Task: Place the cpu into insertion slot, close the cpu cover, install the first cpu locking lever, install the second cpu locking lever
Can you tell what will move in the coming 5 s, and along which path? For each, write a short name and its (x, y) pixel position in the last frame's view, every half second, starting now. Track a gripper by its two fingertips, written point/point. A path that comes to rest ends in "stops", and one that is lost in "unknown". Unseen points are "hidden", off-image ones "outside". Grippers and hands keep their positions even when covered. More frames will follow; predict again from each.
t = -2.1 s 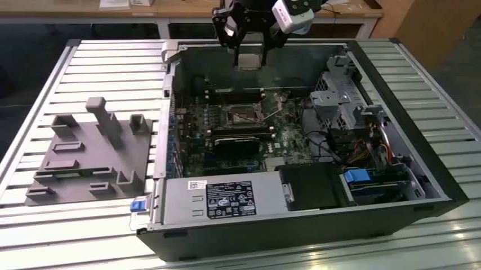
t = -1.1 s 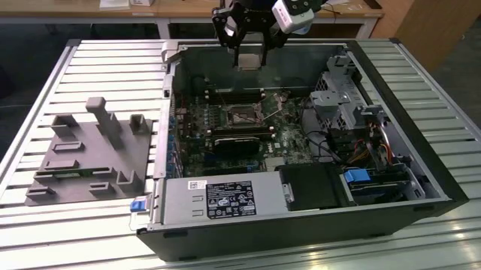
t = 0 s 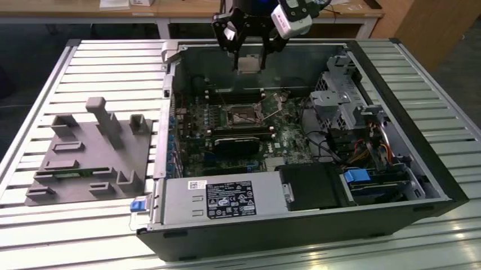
square silver CPU: (249, 66) (248, 70) (248, 74) (248, 77) (247, 79) (247, 81) (248, 83) (248, 85) stops
gripper: (259, 74)/(238, 74) (259, 77)/(238, 77) (258, 80)/(237, 80) (258, 83)/(237, 83) (257, 86)/(237, 86) (258, 88)/(237, 87) (258, 90)/(238, 88) (258, 93)/(239, 89) (259, 95)/(240, 90) stops

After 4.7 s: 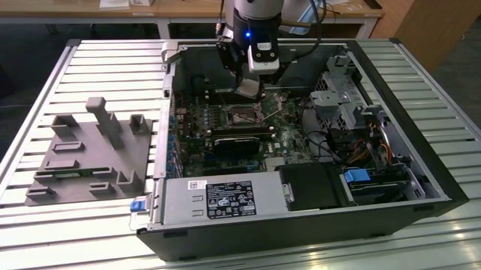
square silver CPU: (248, 88) (248, 89) (249, 90) (249, 90) (249, 91) (250, 93) (250, 94) (250, 96) (250, 99) stops
gripper: (259, 97)/(241, 91) (259, 98)/(242, 91) (259, 99)/(243, 91) (260, 101)/(244, 91) (260, 102)/(245, 92) (259, 104)/(246, 92) (259, 106)/(247, 94) (259, 108)/(248, 96) (258, 111)/(249, 98) (257, 113)/(250, 99) (257, 115)/(251, 101)

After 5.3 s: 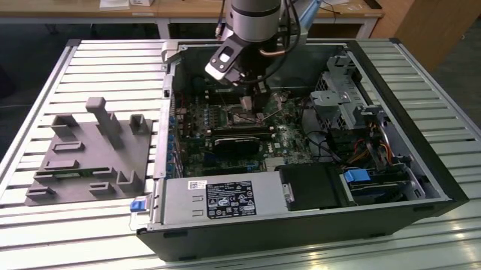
gripper: (256, 116)/(252, 102) (256, 117)/(252, 103) (255, 118)/(253, 104) (254, 119)/(251, 105) (253, 119)/(250, 105) (252, 118)/(249, 105) (251, 119)/(248, 105) stops

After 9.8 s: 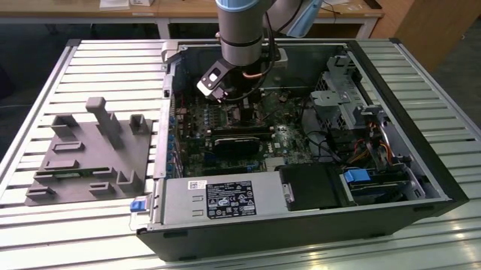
gripper: (245, 126)/(243, 112) (245, 126)/(243, 112) (245, 126)/(243, 111) (246, 125)/(243, 110) (246, 123)/(244, 108) (246, 123)/(244, 108) (246, 122)/(244, 109) (245, 120)/(244, 112) (245, 117)/(245, 116) stops

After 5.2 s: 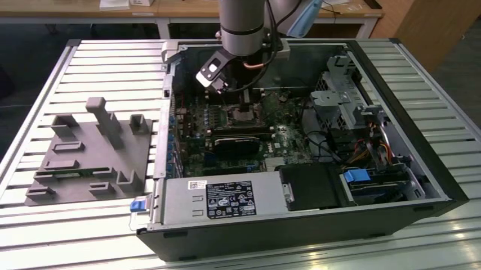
gripper: (245, 114)/(245, 114) (245, 111)/(245, 111) (246, 106)/(246, 106) (246, 103)/(246, 103) (246, 103)/(246, 103) (246, 103)/(246, 103) (246, 103)/(246, 103) (248, 103)/(248, 103) stops

